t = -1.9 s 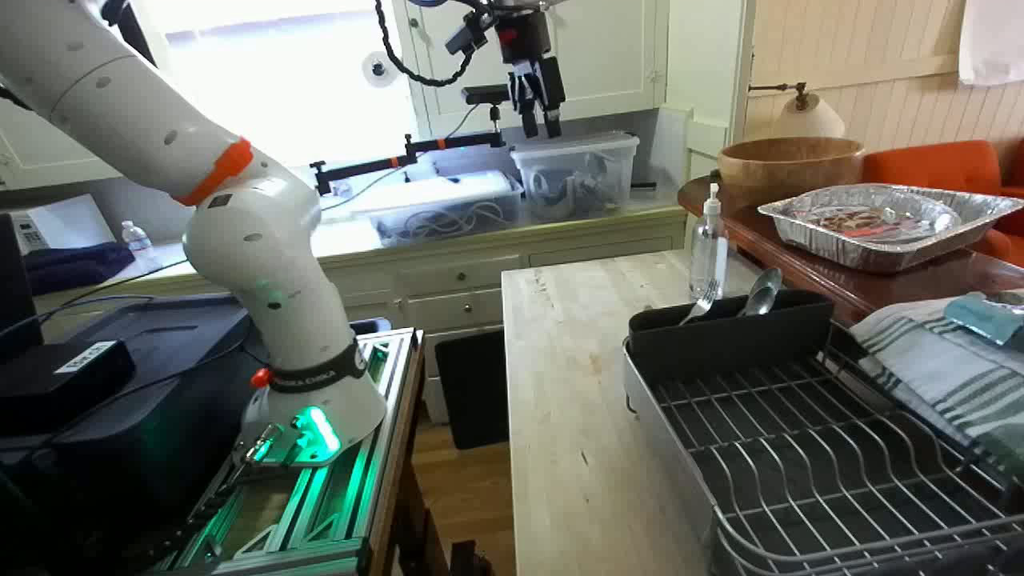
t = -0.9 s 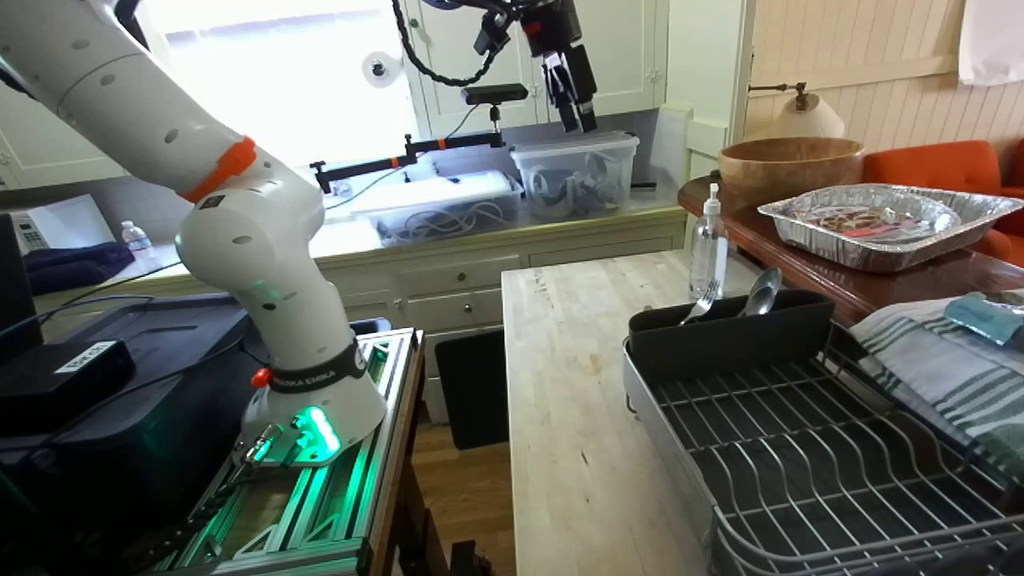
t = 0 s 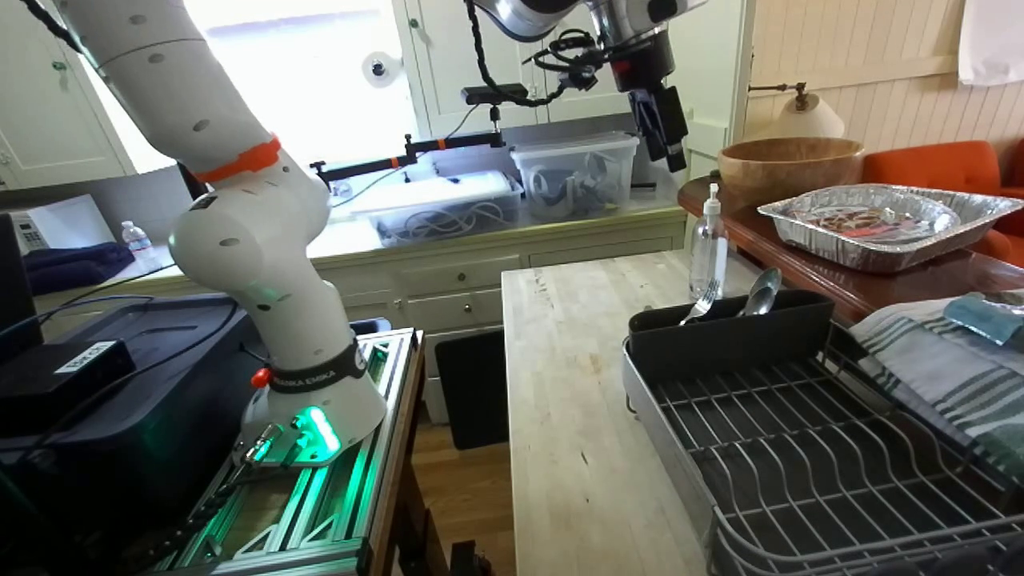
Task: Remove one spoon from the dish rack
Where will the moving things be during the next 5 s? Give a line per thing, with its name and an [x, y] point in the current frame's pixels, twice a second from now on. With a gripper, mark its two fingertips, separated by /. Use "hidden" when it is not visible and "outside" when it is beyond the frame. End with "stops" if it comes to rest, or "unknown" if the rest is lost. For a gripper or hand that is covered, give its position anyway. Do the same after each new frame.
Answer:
metal spoon: [746, 312] [746, 312] [746, 312] [746, 312] [746, 312] [746, 312] [746, 312] [745, 313] [743, 312] [744, 298] [750, 262]
gripper: [682, 171]/[662, 161] [705, 184]/[682, 173] [710, 198]/[696, 182] [743, 230]/[736, 207] [772, 254]/[764, 226] [782, 266]/[773, 237] [793, 265]/[784, 236] [781, 283]/[773, 255] [776, 286]/[772, 271] [782, 270]/[781, 268] [789, 235]/[787, 232]

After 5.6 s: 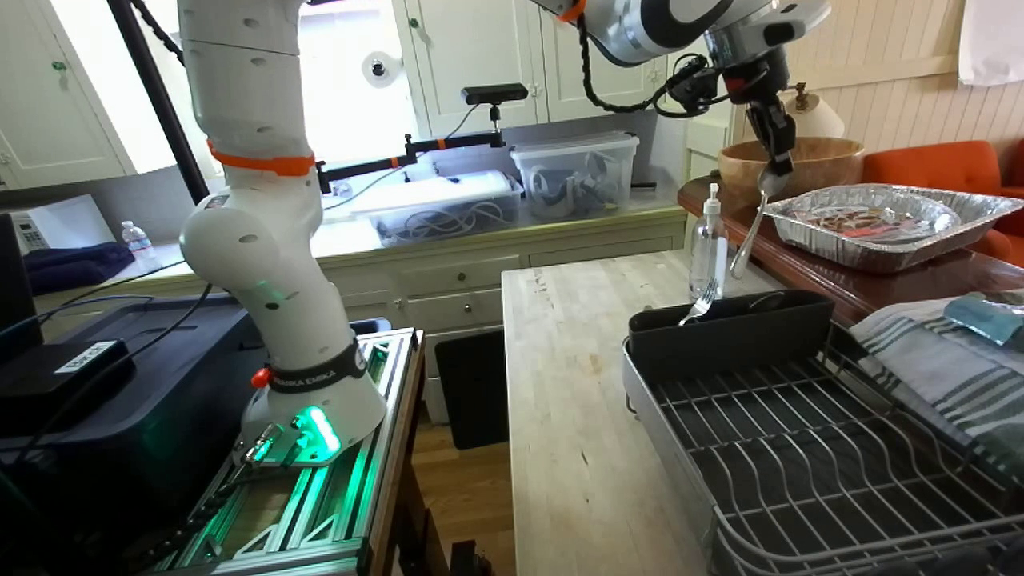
metal spoon: [757, 218] [727, 206] [688, 224] [661, 257] [645, 283] [637, 306] [630, 328] [631, 335] [632, 343] stops
gripper: [787, 174]/[786, 172] [748, 164]/[746, 163] [705, 186]/[702, 185] [678, 221]/[675, 220] [663, 249]/[660, 248] [653, 278]/[650, 277] [645, 296]/[642, 295] [641, 308]/[638, 307] [643, 315]/[640, 314] [648, 321]/[644, 319] [650, 327]/[647, 326]

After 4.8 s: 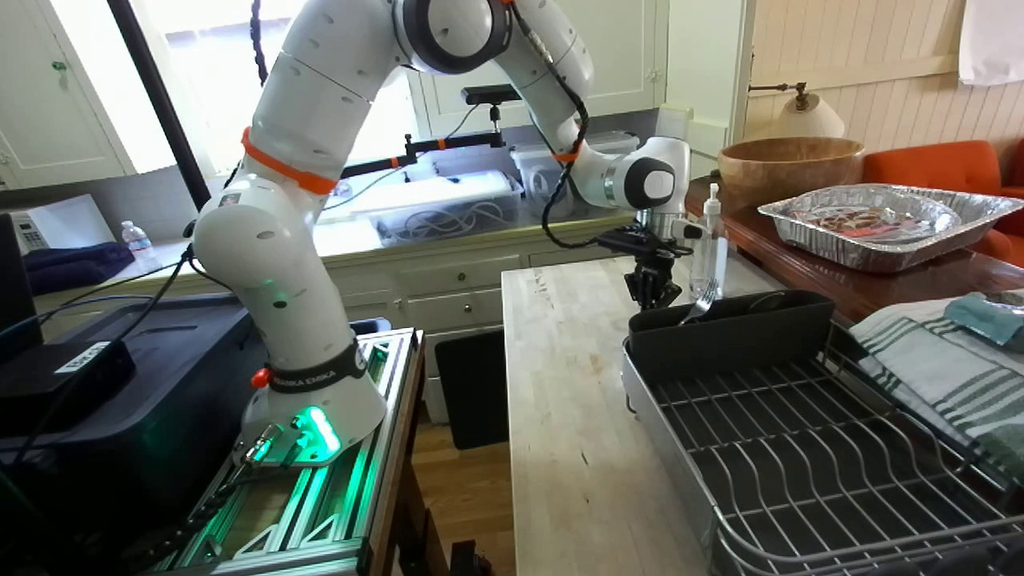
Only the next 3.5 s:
gripper: [649, 325]/[646, 323] [654, 332]/[643, 327] [667, 331]/[639, 318] [674, 315]/[643, 302] [683, 286]/[653, 273] [689, 255]/[663, 243] [680, 230]/[660, 218] [671, 213]/[655, 201]

